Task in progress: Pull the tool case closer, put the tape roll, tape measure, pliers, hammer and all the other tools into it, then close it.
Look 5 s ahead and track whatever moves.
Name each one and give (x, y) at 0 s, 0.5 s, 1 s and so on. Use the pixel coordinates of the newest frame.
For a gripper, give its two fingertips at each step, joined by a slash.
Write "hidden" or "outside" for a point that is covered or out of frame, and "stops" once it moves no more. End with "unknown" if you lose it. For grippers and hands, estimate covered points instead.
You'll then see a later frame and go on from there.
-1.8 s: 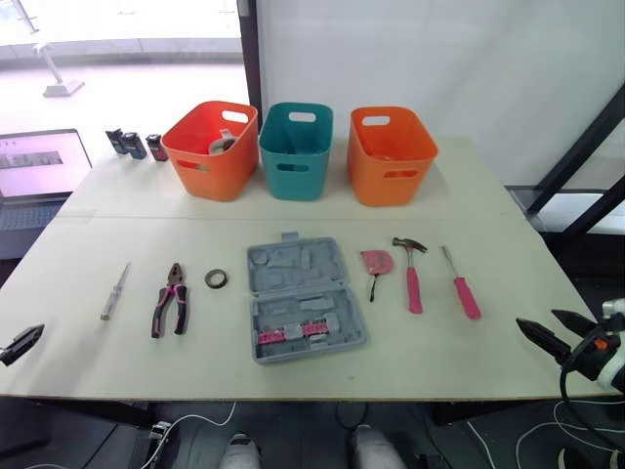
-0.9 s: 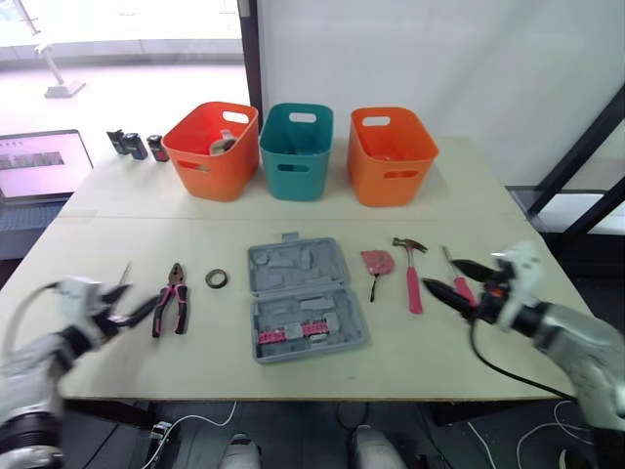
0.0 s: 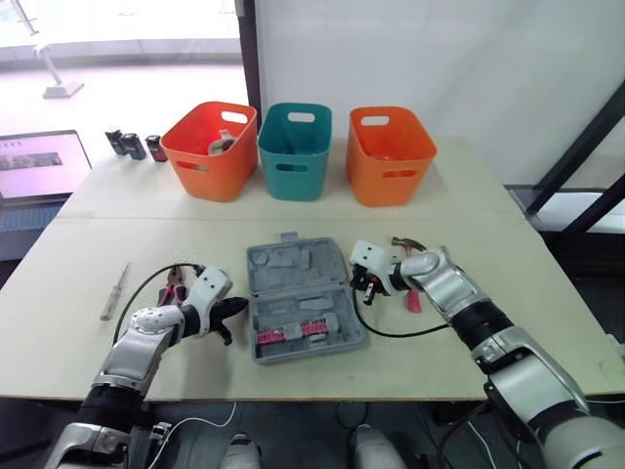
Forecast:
grey tool case: (303, 299) (304, 305) (304, 338) (303, 346) (302, 353) stops
left gripper: (249, 302)/(245, 299) (259, 299)/(255, 297) (259, 324)/(254, 321) (257, 332)/(253, 329) (256, 339)/(251, 337) (192, 338)/(179, 335) (113, 335)/(90, 331) (33, 331)/(0, 326) (52, 327)/(7, 320) (121, 287)/(88, 270) (203, 290)/(194, 259)
right gripper: (350, 284)/(353, 279) (343, 291)/(348, 287) (350, 328)/(353, 324) (350, 337)/(354, 333) (350, 345)/(354, 341) (411, 350)/(425, 344) (487, 354)/(514, 345) (563, 359)/(603, 346) (548, 353)/(587, 339) (478, 307)/(510, 279) (343, 309)/(355, 264)

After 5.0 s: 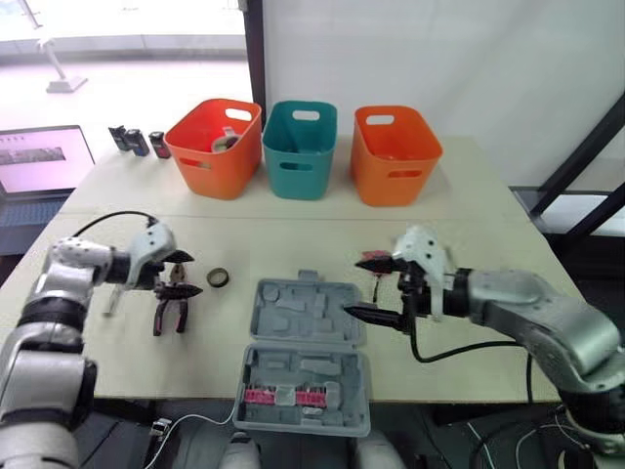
black tape roll: (216, 278) (216, 278) (213, 279) (239, 265) (266, 280) (269, 293) (270, 291) (270, 286) (271, 286) stops
left gripper: (203, 290)/(194, 259) (220, 306)/(215, 273) (220, 290)/(216, 278) (244, 274)/(240, 266) (269, 291)/(267, 283) (270, 305)/(272, 296) (264, 313)/(278, 292) (272, 298)/(279, 273) (275, 295)/(281, 278) (278, 291)/(282, 283) (279, 280)/(281, 271)
right gripper: (343, 309)/(355, 264) (324, 292)/(339, 253) (326, 295)/(341, 256) (323, 294)/(339, 255) (321, 295)/(339, 257) (323, 296)/(344, 260) stops

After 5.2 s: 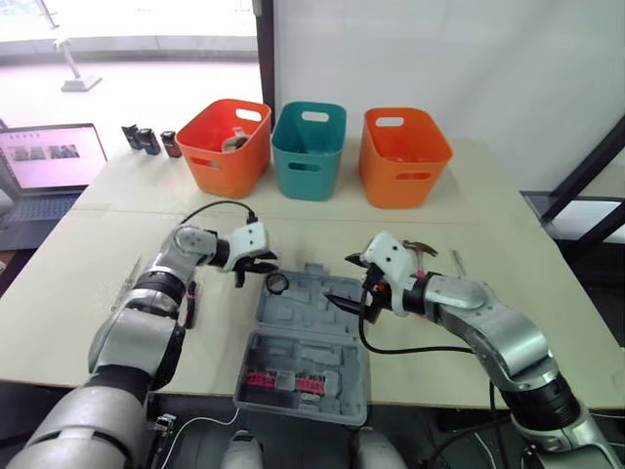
pink tape measure: hidden hidden (385, 264) (385, 264) (385, 264) (383, 264) (380, 263) (380, 268) (381, 276) (391, 329) (397, 353)
left gripper: (279, 268)/(278, 258) (273, 275)/(270, 265) (109, 301)/(84, 275) (73, 331)/(39, 312) (147, 331)/(117, 308) (212, 327)/(194, 293) (222, 334)/(214, 290) (228, 335)/(224, 288) (233, 333)/(228, 285) (236, 339)/(233, 291) (241, 339)/(240, 292)
right gripper: (324, 295)/(344, 258) (324, 294)/(344, 258) (501, 326)/(539, 308) (544, 344)/(587, 329) (471, 323)/(512, 310) (397, 302)/(432, 292) (373, 297)/(401, 294) (370, 298)/(390, 297) (382, 304)/(391, 302) (397, 356)/(404, 354) (401, 380)/(408, 377)

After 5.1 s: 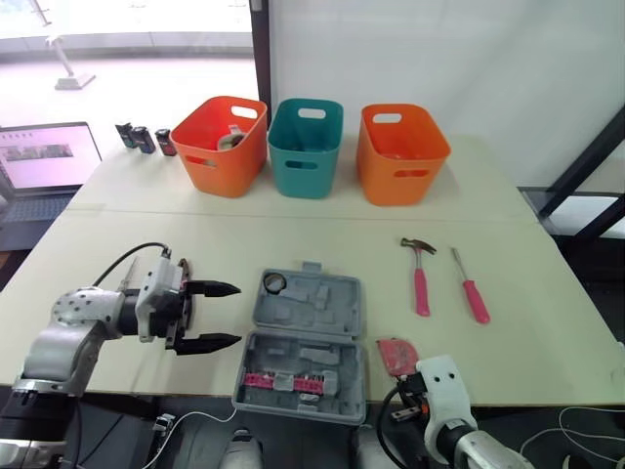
pink tape measure: (397, 356) (399, 355) (400, 354) (400, 354) (400, 358) (383, 334) (352, 299) (343, 293) stops
right gripper: (401, 382)/(408, 379) (385, 360)/(427, 347) (398, 369)/(412, 342) (411, 379)/(397, 336) (406, 379)/(390, 340) (386, 354)/(376, 316) (351, 314)/(351, 285) (343, 307)/(344, 279) (341, 304)/(343, 275) (343, 287)/(351, 260) (345, 290)/(350, 270)

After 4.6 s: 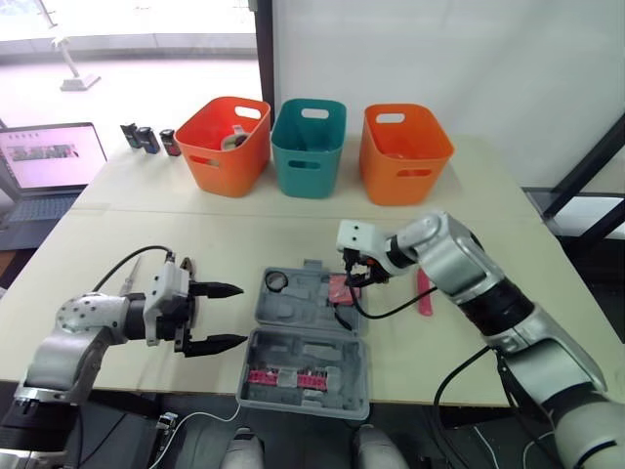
left gripper: (248, 338)/(244, 291) (248, 339)/(244, 292) (248, 339)/(244, 292) (245, 337)/(240, 291) (227, 334)/(217, 293) (183, 323)/(160, 295) (139, 313)/(103, 297) (155, 301)/(117, 294) (197, 292)/(168, 290) (194, 295)/(175, 291) (197, 288)/(179, 280)
right gripper: (345, 283)/(352, 259) (345, 292)/(350, 273) (344, 299)/(349, 284) (343, 301)/(349, 288) (351, 301)/(358, 287) (391, 293)/(407, 274) (432, 286)/(456, 262) (395, 286)/(418, 254) (323, 291)/(342, 251) (325, 293)/(343, 253) (328, 293)/(346, 253)

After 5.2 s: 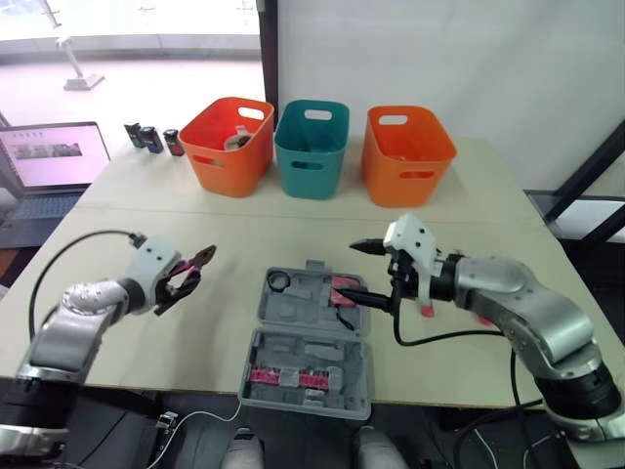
black and pink pliers: (181, 277) (230, 284) (262, 287) (272, 283) (272, 283) (278, 289) (303, 301) (303, 300) (298, 308) stops
left gripper: (197, 280)/(182, 265) (245, 293)/(240, 270) (272, 299)/(270, 273) (278, 295)/(277, 270) (276, 301)/(278, 267) (263, 303)/(266, 263) (219, 329)/(212, 289) (220, 332)/(215, 290) (226, 321)/(220, 279) (228, 320)/(222, 279) (228, 316)/(221, 275)
right gripper: (333, 289)/(349, 246) (302, 301)/(312, 268) (293, 306)/(300, 276) (297, 296)/(302, 278) (298, 291)/(301, 281) (304, 296)/(307, 287) (327, 308)/(329, 298) (325, 304)/(327, 294) (317, 312)/(319, 302) (312, 316)/(314, 299) (300, 307)/(304, 287)

